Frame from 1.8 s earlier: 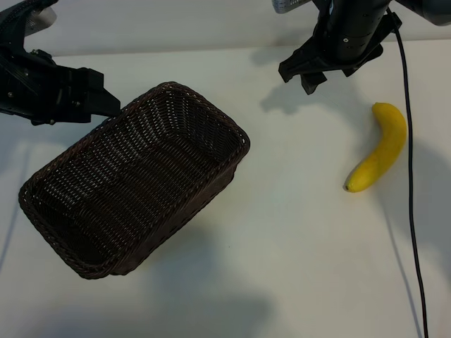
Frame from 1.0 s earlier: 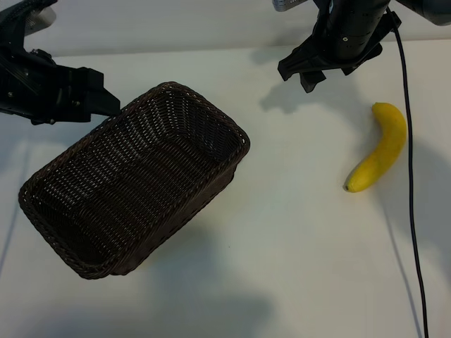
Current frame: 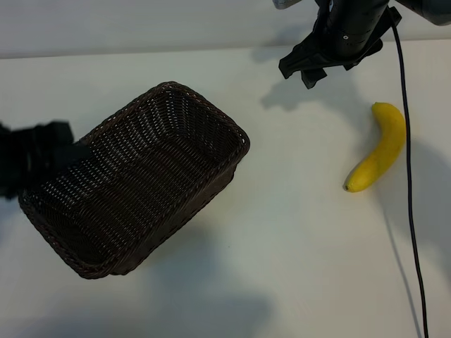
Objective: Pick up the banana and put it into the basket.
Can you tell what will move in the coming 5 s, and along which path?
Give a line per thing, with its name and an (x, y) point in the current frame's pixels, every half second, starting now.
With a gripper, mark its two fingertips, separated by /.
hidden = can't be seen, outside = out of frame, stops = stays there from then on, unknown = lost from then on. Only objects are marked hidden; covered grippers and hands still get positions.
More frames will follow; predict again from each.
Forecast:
dark brown wicker basket: (134, 180) (134, 180) (134, 180) (139, 182) (144, 184) (154, 183) (155, 164) (158, 136) (180, 133) (194, 140) (200, 143)
robot's left gripper: (59, 170)/(83, 156) (25, 237)/(56, 218) (30, 235)/(60, 213) (55, 242)/(80, 219) (68, 231)/(75, 224) (74, 222)/(81, 217) (63, 197)/(70, 192) (66, 153)/(73, 149) (107, 139)/(115, 136) (119, 142)/(126, 140) (133, 142)/(140, 140)

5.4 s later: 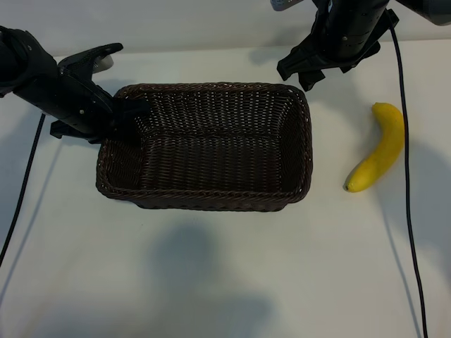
yellow banana: (382, 149) (382, 149) (382, 149) (382, 149) (382, 149) (382, 149) (382, 149) (377, 151) (375, 150) (380, 135) (365, 119)
robot's left gripper: (133, 142)/(140, 140) (124, 146)/(154, 138) (103, 136)/(135, 130) (79, 108)/(113, 103) (79, 105)/(113, 100) (81, 100)/(115, 94) (81, 98)/(115, 92) (81, 98)/(115, 91) (81, 100)/(115, 94) stops
robot's right gripper: (307, 84)/(339, 69) (307, 84)/(339, 69) (308, 85)/(340, 70) (322, 89)/(355, 75) (398, 62)/(437, 57) (391, 118)/(426, 118) (386, 131)/(419, 132) (363, 152)/(394, 151) (366, 154)/(387, 154) (374, 124)/(397, 123) (369, 114)/(392, 111)

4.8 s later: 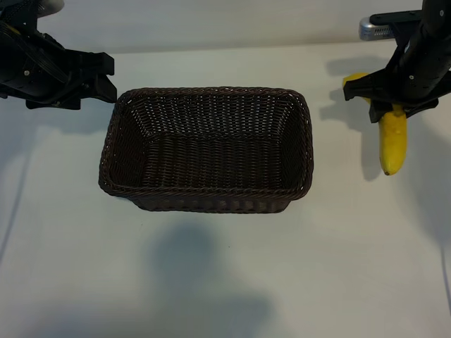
yellow banana: (383, 118) (337, 121) (291, 125) (265, 127) (240, 133) (225, 141) (217, 159) (214, 168) (213, 169) stops
robot's left gripper: (82, 101)/(115, 95) (82, 102)/(115, 96) (82, 105)/(116, 99) (88, 105)/(121, 98) (91, 106)/(124, 99) stops
robot's right gripper: (376, 118)/(400, 116) (340, 111)/(363, 106) (278, 126)/(300, 117) (253, 131)/(266, 114) (233, 138)/(241, 118) (212, 148)/(220, 129) (207, 165)/(214, 147) (207, 175)/(215, 158) (202, 179)/(218, 150) (212, 146)/(236, 120) (225, 121)/(255, 100)

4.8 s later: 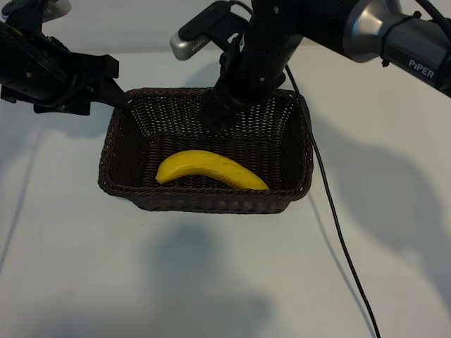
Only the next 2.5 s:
robot's right gripper: (218, 127)/(246, 103) (253, 104)/(285, 84) (267, 86)/(301, 66) (269, 85)/(302, 66) stops

